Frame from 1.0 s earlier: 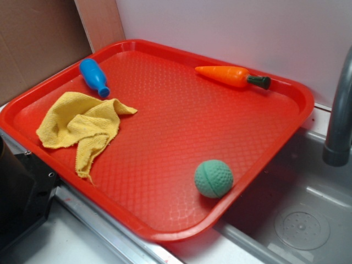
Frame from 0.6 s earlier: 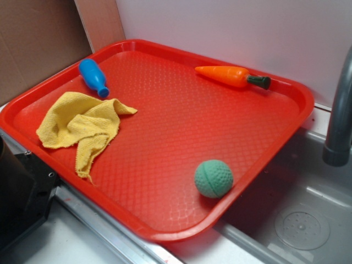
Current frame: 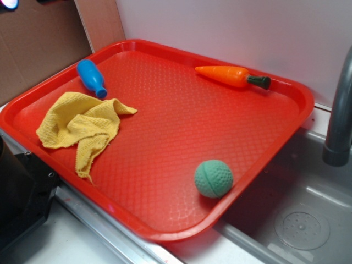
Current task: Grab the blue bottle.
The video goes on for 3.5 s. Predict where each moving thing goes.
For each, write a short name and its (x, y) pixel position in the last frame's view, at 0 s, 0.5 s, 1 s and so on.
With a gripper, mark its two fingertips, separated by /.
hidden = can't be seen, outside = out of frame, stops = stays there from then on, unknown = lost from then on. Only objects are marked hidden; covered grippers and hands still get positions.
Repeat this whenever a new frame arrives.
blue toy bottle: (91, 78) (92, 78) (92, 78) (92, 77) (95, 76) (96, 70) (97, 45) (71, 26)
robot's right gripper: (18, 11)/(59, 4) (46, 34)/(89, 18) (70, 62)/(107, 46) (82, 88)/(117, 76) (95, 86)/(121, 77) (95, 78)/(123, 73) (105, 53)/(133, 52) (91, 32)/(116, 33)

